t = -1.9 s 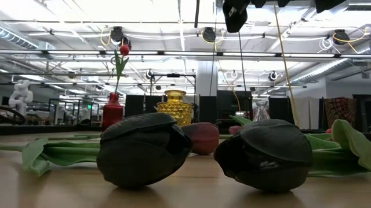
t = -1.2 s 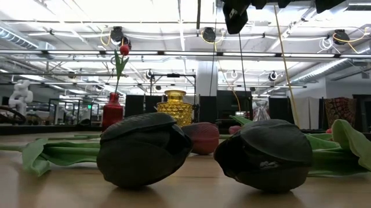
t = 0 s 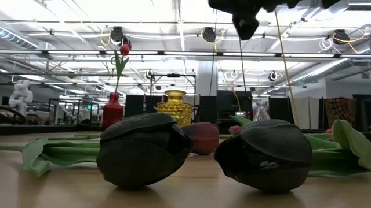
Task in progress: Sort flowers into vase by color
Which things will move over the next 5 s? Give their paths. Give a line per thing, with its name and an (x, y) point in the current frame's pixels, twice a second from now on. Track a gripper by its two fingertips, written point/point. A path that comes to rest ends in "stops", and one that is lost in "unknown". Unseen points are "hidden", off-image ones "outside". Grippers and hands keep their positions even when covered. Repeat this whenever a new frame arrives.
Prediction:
red tulip with green stem: (176, 6) (132, 9) (110, 10) (108, 20) (109, 30) (111, 38) (113, 44) (114, 49) (115, 59) (115, 65) (115, 64)
robot's left gripper: outside outside outside (113, 26)/(113, 26) (115, 38)/(115, 38) (116, 39)/(116, 39) (117, 47)/(117, 47) (116, 53)/(119, 53) (111, 68)/(118, 66) (116, 70)/(121, 66) (123, 46)/(123, 37)
robot's right gripper: outside/(210, 3) outside outside outside outside outside outside outside outside outside (268, 27)/(262, 38)

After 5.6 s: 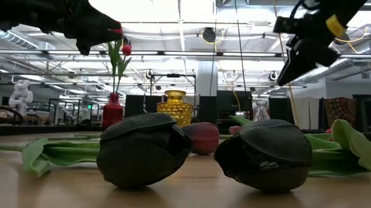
red tulip with green stem: (293, 135) (293, 135) (293, 135) (296, 137) (304, 137) (310, 136) (310, 136) (312, 136) (293, 130) (275, 107) (266, 79)
robot's left gripper: (122, 35)/(120, 25) (122, 38)/(120, 28) (123, 37)/(121, 27) (122, 36)/(119, 25) (122, 36)/(119, 25) (122, 36)/(119, 25) (122, 36)/(119, 25) (122, 35)/(119, 24) (122, 35)/(119, 24) (123, 28)/(119, 15) (138, 16)/(134, 4)
robot's right gripper: (279, 85)/(278, 83) (283, 127)/(281, 123) (284, 137)/(282, 134) (285, 139)/(285, 139) (288, 137)/(285, 134) (282, 136)/(279, 131) (286, 141)/(282, 137) (285, 141)/(284, 141) (273, 126)/(273, 126) (256, 101)/(256, 101) (245, 62)/(245, 62)

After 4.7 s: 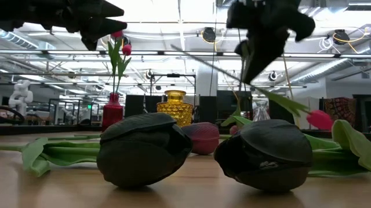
red tulip with green stem: (270, 95) (264, 68) (258, 41) (253, 24) (249, 14) (247, 15) (246, 16) (246, 17) (245, 20) (224, 22) (210, 13)
robot's left gripper: (127, 23)/(123, 10) (145, 12)/outside outside outside outside outside outside outside outside outside outside
robot's right gripper: (246, 82)/(246, 82) (246, 48)/(246, 48) (233, 0)/(233, 0) outside outside outside outside outside outside outside outside

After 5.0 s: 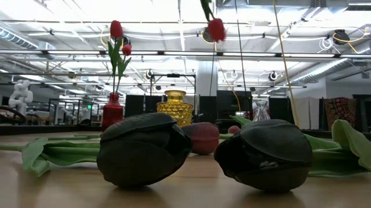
red tulip with green stem: (210, 13) (200, 7) (185, 10) hidden hidden hidden hidden hidden hidden hidden (148, 12)

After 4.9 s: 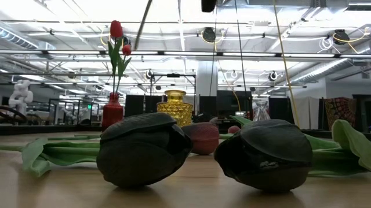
red tulip with green stem: (147, 12) (152, 12) (153, 13) (151, 12) (147, 12) (129, 12) (128, 8) (111, 3) (96, 9) (100, 13) (109, 18)
robot's left gripper: outside outside outside outside outside outside outside outside outside (103, 5)/(104, 5) (113, 17)/(113, 17)
robot's right gripper: outside outside outside outside outside outside outside outside/(188, 0) outside/(189, 1) outside/(191, 6) outside/(194, 13)

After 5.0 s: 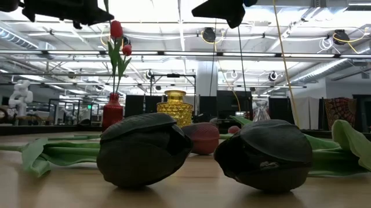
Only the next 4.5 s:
red tulip with green stem: (109, 18) (115, 36) (115, 44) (110, 36) (110, 48) (114, 56) (117, 62) (119, 69) stops
robot's left gripper: (113, 17)/(113, 17) (119, 40)/(119, 40) (119, 47)/(119, 46) (112, 35)/(112, 35) (114, 47)/(114, 46) (117, 55)/(117, 55) (108, 74)/(111, 73) (99, 80)/(102, 75) (100, 38)/(97, 28) (111, 34)/(107, 24)
robot's right gripper: outside/(194, 13) (196, 2)/(195, 17) (196, 3)/(196, 18) (197, 5)/(197, 20) (197, 5)/(197, 21) (197, 5)/(197, 21) (197, 5)/(197, 21) (197, 6)/(197, 21) (198, 6)/(197, 21) (198, 12)/(198, 25)

